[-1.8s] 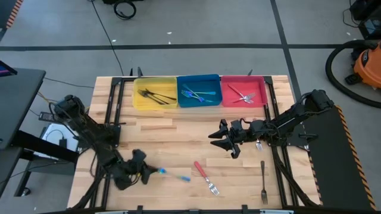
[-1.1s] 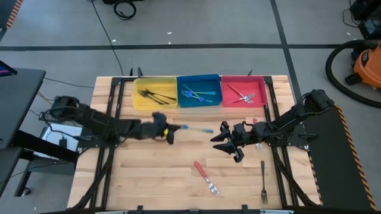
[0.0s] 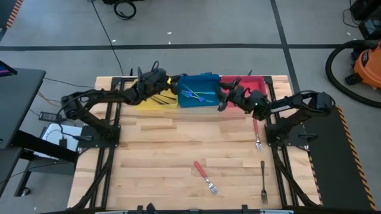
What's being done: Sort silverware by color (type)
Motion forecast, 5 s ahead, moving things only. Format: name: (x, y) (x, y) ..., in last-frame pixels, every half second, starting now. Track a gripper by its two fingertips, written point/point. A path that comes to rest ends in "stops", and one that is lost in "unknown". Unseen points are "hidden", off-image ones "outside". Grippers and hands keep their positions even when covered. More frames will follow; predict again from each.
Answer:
blue fork: (197, 74) (203, 76) (203, 86) (201, 92) stops
robot's left gripper: (180, 76)/(180, 76) (190, 75)/(190, 75) (189, 82)/(189, 82) (186, 87)/(187, 87) (185, 85)/(187, 86) (187, 86)/(189, 87) (195, 98)/(196, 100) (195, 100)/(195, 102) (181, 96)/(181, 98) (162, 96)/(163, 99) (151, 96)/(153, 99)
robot's right gripper: (212, 87)/(215, 82) (214, 82)/(217, 78) (214, 82)/(218, 77) (214, 82)/(218, 78) (214, 82)/(218, 78) (214, 82)/(218, 78) (212, 85)/(215, 81) (209, 95)/(211, 89) (208, 99)/(209, 93) (208, 106)/(208, 100) (210, 119)/(208, 112)

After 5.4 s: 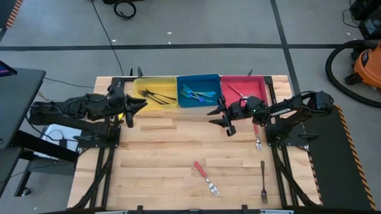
robot's left gripper: (146, 100)/(147, 103) (149, 117)/(149, 120) (153, 129)/(153, 132) stops
robot's right gripper: (209, 121)/(207, 114) (208, 120)/(206, 113) (207, 118)/(206, 112) (206, 130)/(204, 124) (207, 144)/(206, 137) (208, 161)/(206, 154) (211, 189)/(207, 182) (221, 202)/(218, 195) (220, 204)/(217, 197) (218, 200)/(215, 194) (216, 195)/(213, 189)

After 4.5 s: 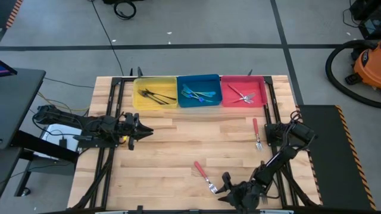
red-handled fork: (206, 178) (205, 177) (202, 174) (198, 172) (194, 166) (199, 138) (216, 106) (233, 92) (246, 90) hidden hidden
robot's left gripper: (153, 130)/(153, 133) (153, 130)/(153, 133) (153, 131)/(153, 133) (153, 131)/(153, 133) (153, 131)/(153, 133) (153, 131)/(153, 134) (153, 129)/(153, 132) (150, 118)/(149, 122) (144, 96)/(145, 99) stops
robot's right gripper: (218, 200)/(215, 194) (216, 195)/(213, 189) (214, 193)/(213, 189) (211, 186)/(211, 185) (207, 177)/(207, 177) (209, 151)/(209, 151) (222, 117)/(222, 117) (239, 105)/(239, 105) (248, 105)/(248, 105) (250, 102)/(250, 102) (243, 97)/(244, 96)

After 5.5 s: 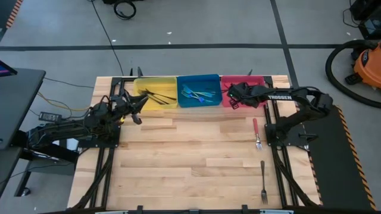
robot's left gripper: (147, 95)/(148, 98) (147, 95)/(149, 98) (147, 96)/(149, 98) (149, 98)/(149, 101) (156, 104)/(157, 107) (163, 105)/(163, 108) (170, 114)/(170, 117) (169, 121)/(169, 124) (169, 125)/(168, 128) stops
robot's right gripper: (243, 96)/(246, 95) (238, 94)/(242, 92) (236, 98)/(240, 95) (231, 115)/(234, 111) (232, 133)/(235, 129) (238, 164)/(240, 159) (243, 179)/(247, 176) (260, 193)/(266, 191) (262, 186)/(268, 184) stops

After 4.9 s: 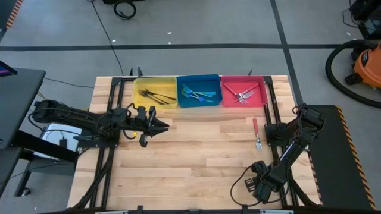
black fork: hidden hidden hidden hidden (226, 143) (212, 108) (205, 97) (200, 93) (195, 88) (193, 90) (192, 93)
robot's left gripper: (169, 126)/(168, 129) (169, 126)/(168, 129) (169, 126)/(168, 129) (169, 126)/(168, 129) (169, 126)/(168, 129) (169, 105)/(169, 107) (165, 83)/(167, 85) (171, 78)/(172, 80) (174, 82)/(174, 84) (176, 85)/(177, 87) (179, 92)/(179, 94)
robot's right gripper: (261, 185)/(267, 183) (263, 184)/(265, 184) (263, 183)/(263, 183) (249, 175)/(249, 175) (229, 148)/(229, 148) (218, 113)/(218, 113) (205, 83)/(205, 82) (201, 75)/(201, 74) (195, 87)/(195, 87) (194, 92)/(194, 91) (193, 94)/(193, 94)

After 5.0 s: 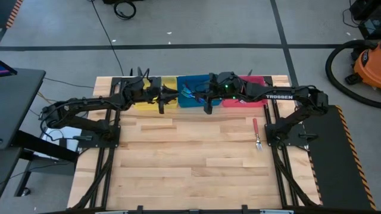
black fork: (192, 93) (190, 96) (189, 97) (190, 91) (190, 85) (190, 85) (190, 85) (190, 85) (185, 83) (164, 83) (158, 87)
robot's left gripper: (179, 92)/(179, 94) (182, 95)/(182, 98) (184, 94)/(184, 97) (182, 89)/(184, 94) (182, 84)/(184, 89) (191, 78)/(194, 83) (193, 77)/(194, 79) (193, 78)/(193, 78) (186, 75)/(186, 75) (165, 77)/(165, 77) (158, 80)/(158, 80)
robot's right gripper: (193, 94)/(193, 94) (192, 97)/(192, 97) (189, 101)/(189, 100) (190, 94)/(190, 94) (190, 85)/(190, 84) (190, 85)/(190, 85) (190, 85)/(190, 85) (190, 84)/(191, 83) (191, 83)/(194, 79) stops

